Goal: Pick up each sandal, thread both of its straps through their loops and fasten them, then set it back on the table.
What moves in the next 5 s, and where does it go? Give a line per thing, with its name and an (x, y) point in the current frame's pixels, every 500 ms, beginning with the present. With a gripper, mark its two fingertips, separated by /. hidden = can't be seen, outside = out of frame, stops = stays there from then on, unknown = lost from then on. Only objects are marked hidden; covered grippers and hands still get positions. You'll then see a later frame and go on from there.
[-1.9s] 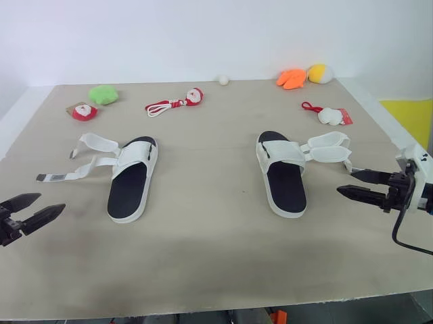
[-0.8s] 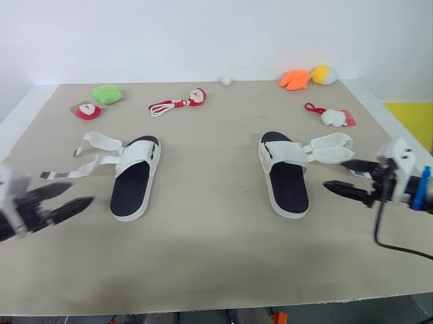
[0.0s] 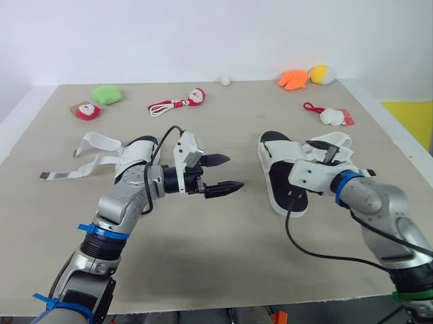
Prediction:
white and black strap sandal: (289, 171) (289, 171) (289, 170) (279, 167) (229, 198) (221, 211) (222, 214) (222, 215) (221, 215) (221, 215) (227, 215)
left gripper: (230, 159)/(244, 184) (229, 162)/(243, 187) (224, 160)/(239, 184) (206, 154)/(221, 178) (147, 158)/(160, 184) (144, 183)/(155, 210) (153, 183)/(162, 211) (163, 191)/(168, 210) (173, 205)/(176, 209) (183, 211)/(184, 215) (190, 212)/(190, 215)
right gripper: (306, 141)/(302, 162) (297, 141)/(291, 161) (284, 153)/(285, 163) (267, 149)/(269, 155) (221, 190)/(224, 192) (214, 209)/(217, 211) (228, 195)/(233, 213) (239, 172)/(243, 200) (240, 150)/(240, 177) (233, 147)/(229, 173) (229, 145)/(224, 171)

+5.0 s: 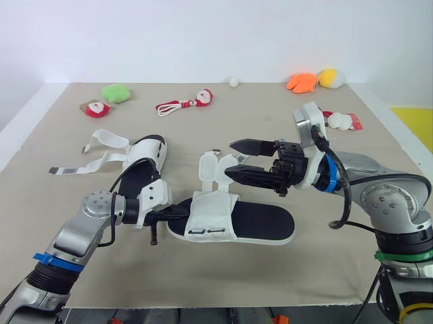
white and black strap sandal: (227, 215) (227, 215) (227, 215) (227, 215) (227, 215) (227, 214) (227, 207) (227, 208) stops
right gripper: (229, 145)/(224, 171) (238, 150)/(242, 154) (231, 152)/(241, 167) (230, 147)/(239, 166) (229, 146)/(236, 162) (229, 144)/(231, 148) (226, 102)/(227, 105) (216, 169)/(220, 173) (212, 215)/(220, 224) (228, 215)/(239, 240) (245, 215)/(248, 246)

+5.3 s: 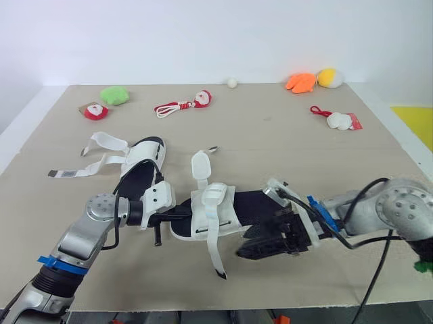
right gripper: (243, 236)/(235, 253) (219, 249)/(212, 258) (213, 232)/(209, 238) (208, 215)/(206, 218) (208, 200)/(206, 203) (216, 196)/(214, 199) (216, 199)/(214, 201) (216, 201)/(214, 203) (215, 203)/(213, 205) (215, 204)/(213, 206) (218, 210)/(216, 213)

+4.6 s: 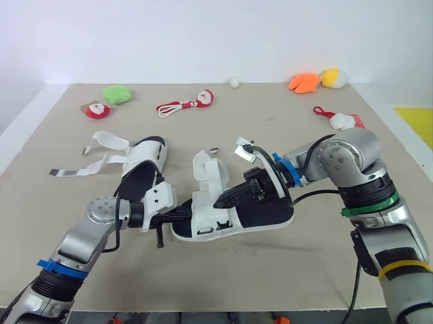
right gripper: (215, 204)/(213, 207) (219, 212)/(216, 215) (221, 220)/(219, 223) (221, 224)/(219, 228) (220, 217)/(218, 220) (219, 210)/(217, 213) (222, 215)/(220, 218) (230, 203)/(229, 215) (243, 197)/(247, 224) (244, 220)/(254, 245) (235, 230)/(244, 243)

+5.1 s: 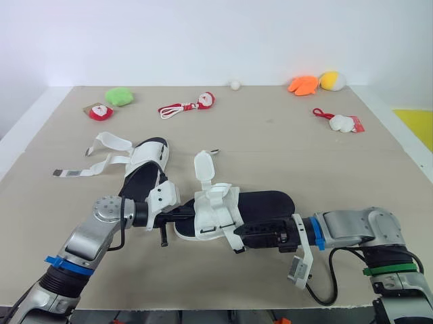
right gripper: (233, 232)/(242, 243) (233, 244)/(235, 246) (232, 249)/(234, 250) (253, 271)/(255, 273) (232, 228)/(234, 231) (216, 188)/(214, 193) (219, 183)/(217, 187) (222, 178)/(220, 182) (225, 173)/(223, 176) (226, 176)/(224, 179) (226, 178)/(224, 181)

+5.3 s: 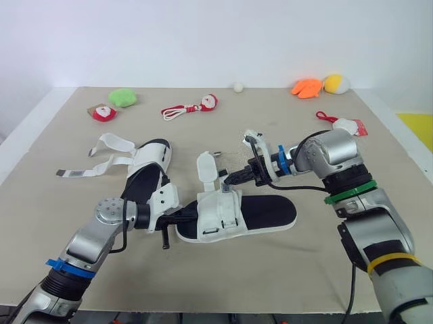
white and black strap sandal: (232, 213) (232, 213) (232, 213) (231, 213) (231, 213) (231, 212) (230, 208) (229, 204) (229, 206) (229, 208) (229, 210)
right gripper: (226, 179)/(224, 182) (220, 171)/(225, 177) (205, 156)/(221, 166) (187, 150)/(207, 160) (187, 143)/(207, 154) (189, 145)/(202, 152) (187, 146)/(189, 148) (183, 157)/(185, 159) (192, 185)/(196, 188) (193, 198)/(202, 207) (195, 211)/(208, 225)

